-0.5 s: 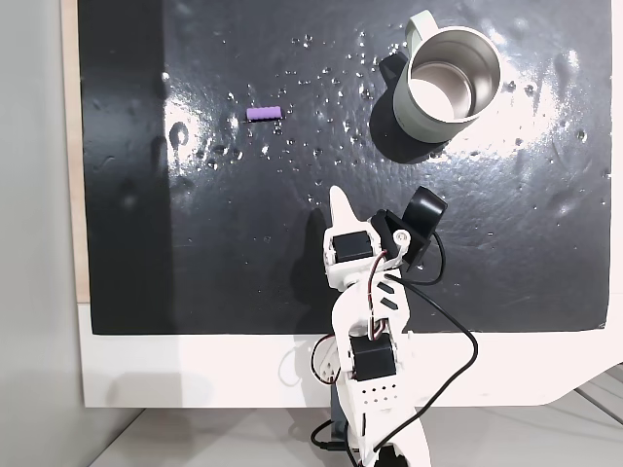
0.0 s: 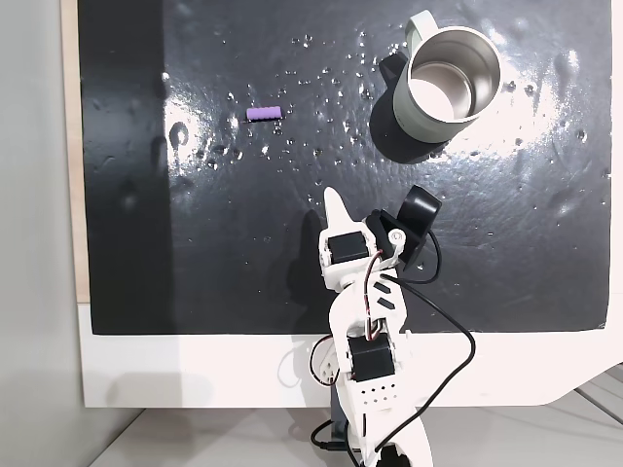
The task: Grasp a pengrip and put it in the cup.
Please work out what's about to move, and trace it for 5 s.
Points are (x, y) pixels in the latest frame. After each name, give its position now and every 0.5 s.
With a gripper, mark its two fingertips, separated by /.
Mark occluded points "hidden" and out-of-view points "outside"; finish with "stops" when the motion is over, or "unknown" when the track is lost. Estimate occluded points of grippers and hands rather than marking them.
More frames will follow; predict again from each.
gripper: (339, 191)/(339, 191) (311, 203)/(311, 203) (282, 167)/(282, 167) (262, 137)/(261, 126) (260, 127)/(258, 89) (270, 140)/(268, 107) (265, 127)/(264, 98) (270, 123)/(270, 105) (271, 116)/(271, 115) (260, 87)/(260, 86) (275, 67)/(275, 65)

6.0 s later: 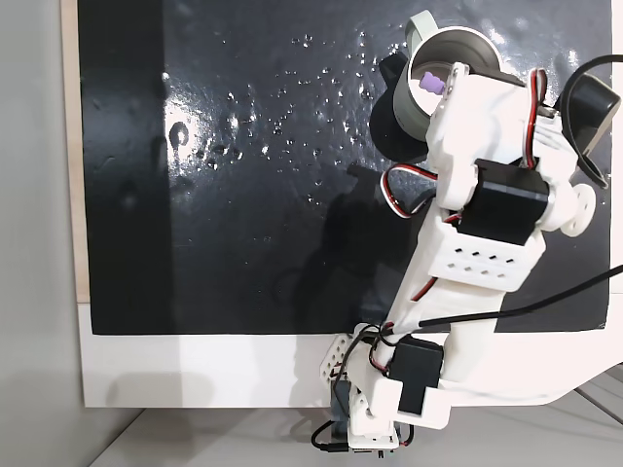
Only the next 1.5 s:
purple pen grip: (443, 88) (444, 72) (427, 89) hidden
gripper: (456, 86)/(457, 85) (465, 69)/(466, 66) (469, 70)/(493, 14) (468, 70)/(491, 15)

